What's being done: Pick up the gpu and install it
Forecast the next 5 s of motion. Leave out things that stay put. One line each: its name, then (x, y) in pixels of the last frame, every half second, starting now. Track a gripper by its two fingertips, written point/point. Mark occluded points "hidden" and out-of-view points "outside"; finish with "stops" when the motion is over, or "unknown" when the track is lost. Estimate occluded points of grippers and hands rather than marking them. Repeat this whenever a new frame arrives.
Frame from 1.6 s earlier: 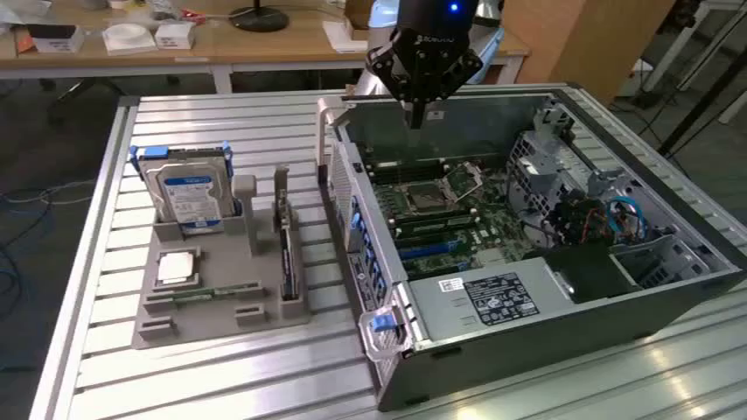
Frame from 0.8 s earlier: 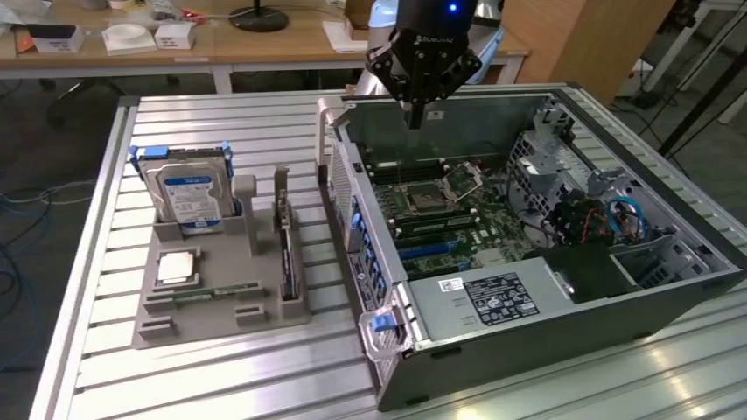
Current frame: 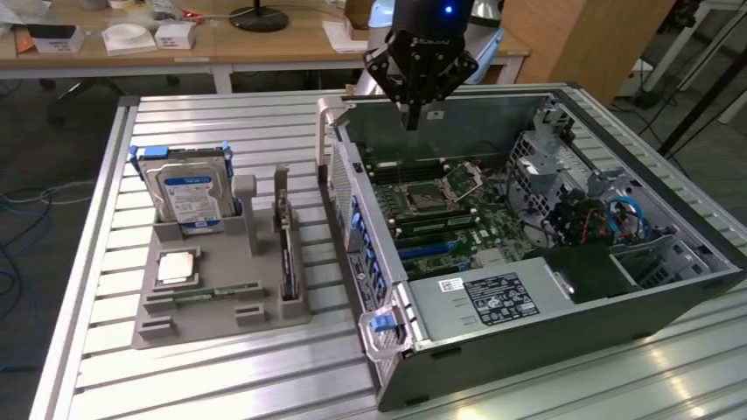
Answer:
gripper: (407, 124)/(406, 124) (404, 125)/(404, 125) (402, 126)/(401, 126) (399, 127)/(398, 127) (396, 127)/(396, 127) (394, 128)/(394, 128) (392, 129)/(391, 129) (388, 130)/(388, 130) (386, 131)/(386, 131) stops

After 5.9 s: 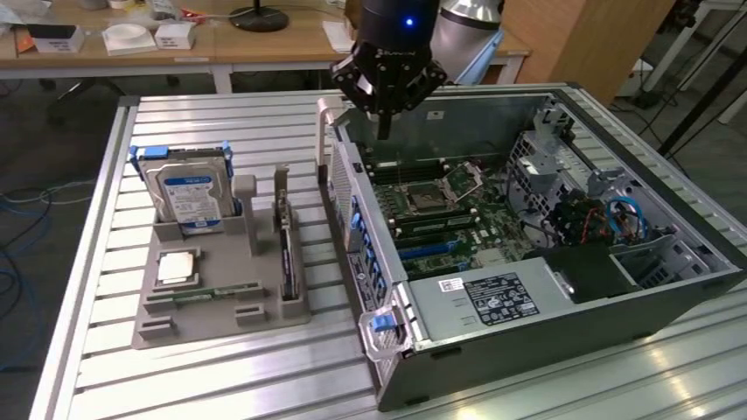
gripper: (379, 133)/(378, 133) (377, 133)/(377, 133) (376, 134)/(375, 134) (374, 134)/(373, 134) (372, 135)/(372, 135) (371, 135)/(370, 135) (370, 135)/(369, 135) (368, 136)/(368, 136) stops

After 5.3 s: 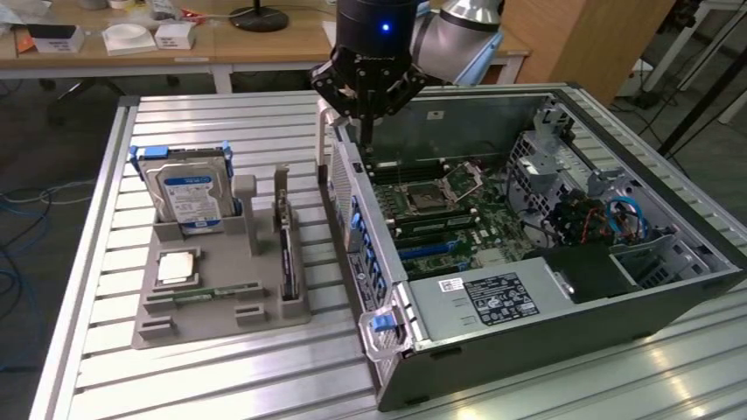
gripper: (362, 137)/(362, 137) (361, 138)/(360, 138) (359, 138)/(359, 138) (358, 138)/(358, 138) (357, 139)/(357, 139) (356, 139)/(356, 139) (355, 139)/(355, 139) (354, 140)/(353, 140) (353, 140)/(352, 140) (348, 141)/(348, 141) (338, 142)/(337, 142)

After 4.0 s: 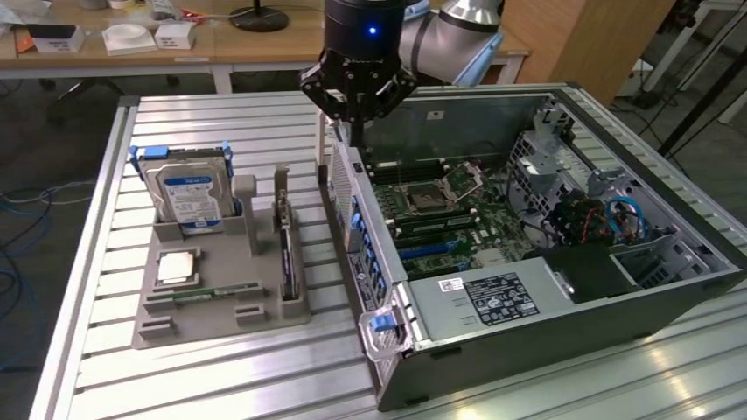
gripper: (353, 140)/(352, 140) (348, 141)/(348, 141) (338, 142)/(337, 142) (326, 144)/(325, 144) (317, 145)/(316, 145) (308, 146)/(308, 146) (301, 147)/(301, 147) (294, 148)/(293, 148) (288, 149)/(287, 149) (288, 149)/(287, 149) (296, 149)/(279, 150)

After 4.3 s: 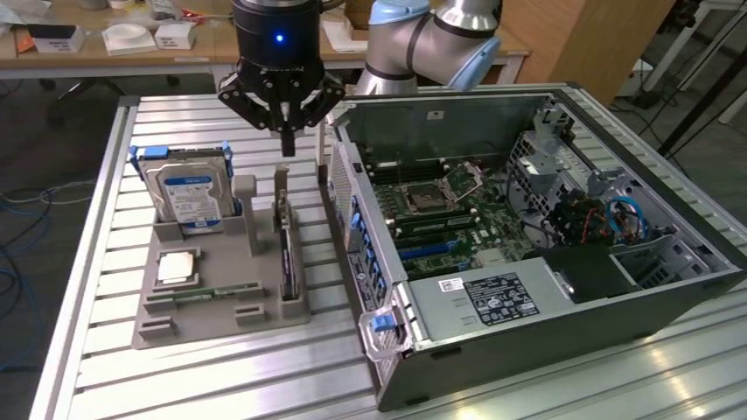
gripper: (288, 149)/(287, 149) (294, 149)/(281, 150) (301, 148)/(274, 149) (303, 148)/(271, 149) (303, 148)/(271, 149) (303, 148)/(271, 149) (303, 150)/(272, 151) (303, 155)/(272, 157) (303, 161)/(273, 162) (303, 166)/(273, 168) (304, 172)/(274, 173)

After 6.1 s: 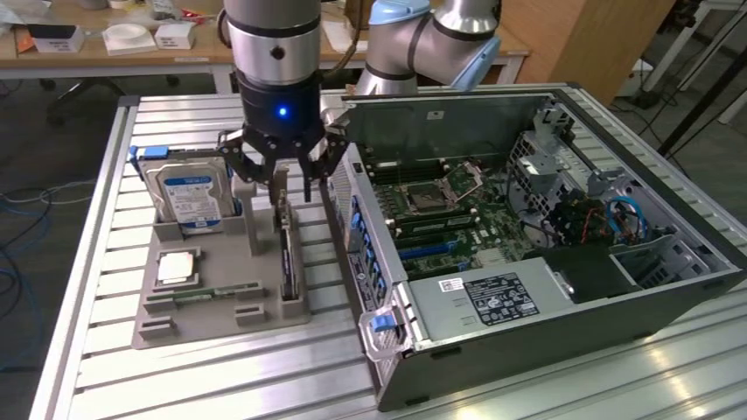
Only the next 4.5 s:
gripper: (304, 194)/(274, 196) (300, 205)/(270, 207) (299, 214)/(269, 216) (299, 221)/(269, 223) (300, 228)/(270, 230) (300, 234)/(271, 237) (300, 239)/(271, 242) stops

